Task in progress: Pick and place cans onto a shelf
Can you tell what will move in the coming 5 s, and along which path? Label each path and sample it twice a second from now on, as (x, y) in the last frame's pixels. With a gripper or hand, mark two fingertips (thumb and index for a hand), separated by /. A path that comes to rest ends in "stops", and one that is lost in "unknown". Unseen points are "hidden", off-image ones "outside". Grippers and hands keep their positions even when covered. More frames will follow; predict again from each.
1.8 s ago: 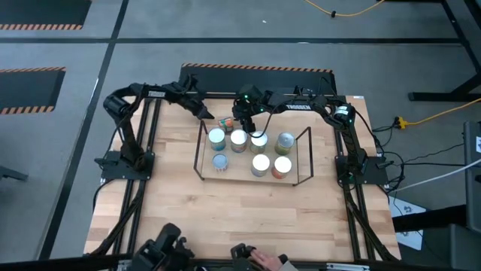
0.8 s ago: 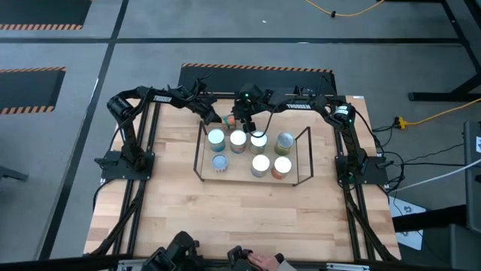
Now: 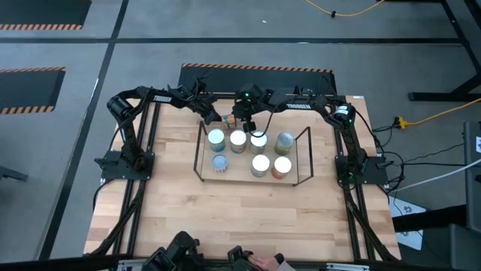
small orange and green can: (229, 121) (228, 121) (229, 120) (234, 110) (240, 110) (241, 129) (238, 151) (237, 162) stops
human hand: (249, 261)/(249, 255) (251, 263)/(249, 258) (255, 263)/(253, 257) (266, 265)/(264, 259) outside outside outside outside outside outside outside
robot's left gripper: (224, 119)/(224, 120) (224, 117)/(224, 118) (224, 116)/(224, 118) (224, 116)/(225, 117) (223, 115)/(224, 116) (222, 100)/(222, 101) (203, 87)/(204, 90) (187, 107)/(188, 110) (189, 113)/(189, 116) stops
robot's right gripper: (232, 118)/(231, 114) (232, 117)/(232, 116) (232, 117)/(232, 117) (237, 103)/(237, 103) (250, 98)/(250, 98) (249, 120)/(249, 119) (247, 144)/(247, 144) (244, 154)/(244, 154) stops

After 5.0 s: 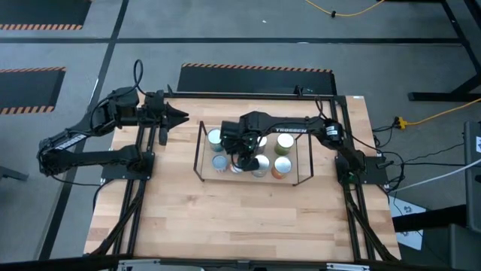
robot's left gripper: (189, 115)/(190, 118) (189, 115)/(190, 118) (189, 115)/(190, 119) (185, 118)/(186, 122) (183, 136)/(183, 140) (192, 144)/(192, 147) stops
robot's right gripper: (243, 156)/(243, 156) (244, 157)/(243, 155) (242, 157)/(242, 155) (237, 150)/(237, 150) (256, 138)/(256, 137) (278, 129)/(278, 128) (291, 129)/(291, 128) (309, 141)/(309, 140) (325, 150)/(324, 149) (315, 151)/(314, 149) (306, 154)/(306, 152)

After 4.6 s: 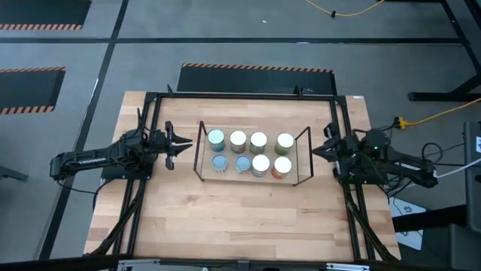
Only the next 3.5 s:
robot's right gripper: (312, 152)/(312, 150) (305, 151)/(305, 150) (302, 145)/(302, 144) stops

